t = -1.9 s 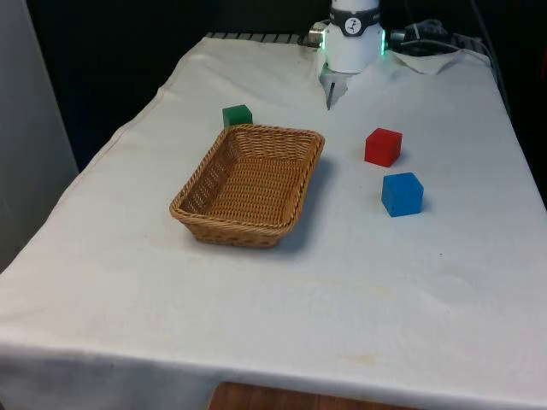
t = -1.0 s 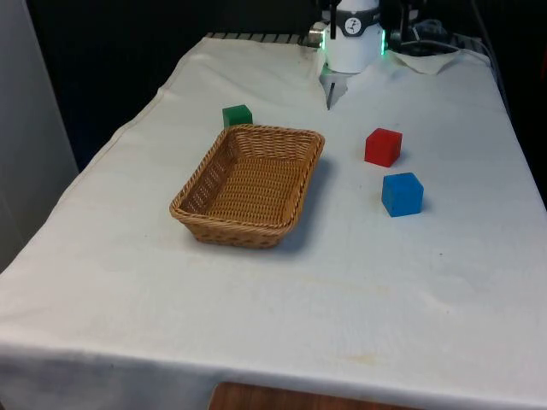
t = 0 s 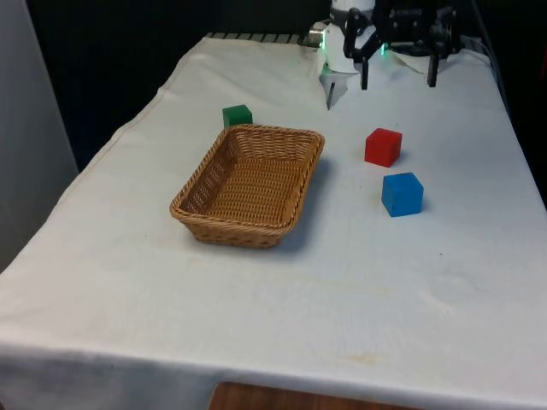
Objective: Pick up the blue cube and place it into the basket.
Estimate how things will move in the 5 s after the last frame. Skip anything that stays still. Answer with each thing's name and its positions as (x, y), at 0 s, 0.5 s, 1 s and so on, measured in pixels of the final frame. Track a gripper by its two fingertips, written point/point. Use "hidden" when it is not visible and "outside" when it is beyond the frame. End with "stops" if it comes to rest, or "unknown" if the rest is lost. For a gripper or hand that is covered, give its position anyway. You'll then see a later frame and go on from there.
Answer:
blue cube: (403, 195) (403, 195) (403, 195) (403, 195) (403, 195) (403, 195) (403, 195) (408, 194) (409, 182) (404, 158) (397, 143)
black two-finger gripper: (364, 89)/(432, 85) (373, 116)/(437, 110) (381, 142)/(443, 135) (386, 163)/(445, 156) (383, 178)/(440, 170) (383, 193)/(439, 184) (382, 202)/(436, 193) (390, 205)/(428, 197) (391, 195)/(426, 188) (385, 172)/(423, 167) (377, 156)/(416, 152)

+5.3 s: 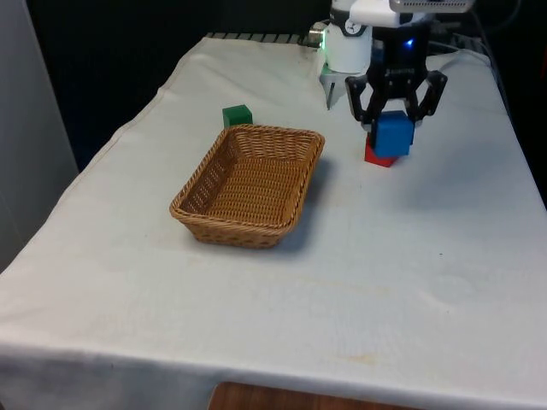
blue cube: (393, 133) (370, 128) (340, 127) (312, 127) (288, 133) (265, 142) (255, 156) (244, 170) (238, 180) stops
black two-finger gripper: (373, 147)/(411, 143) (349, 141)/(387, 138) (320, 140)/(358, 138) (292, 140)/(330, 139) (269, 145)/(306, 144) (247, 154)/(283, 153) (237, 167)/(272, 166) (227, 181)/(262, 180) (220, 189)/(257, 188) (216, 183)/(259, 182) (211, 165)/(261, 165)

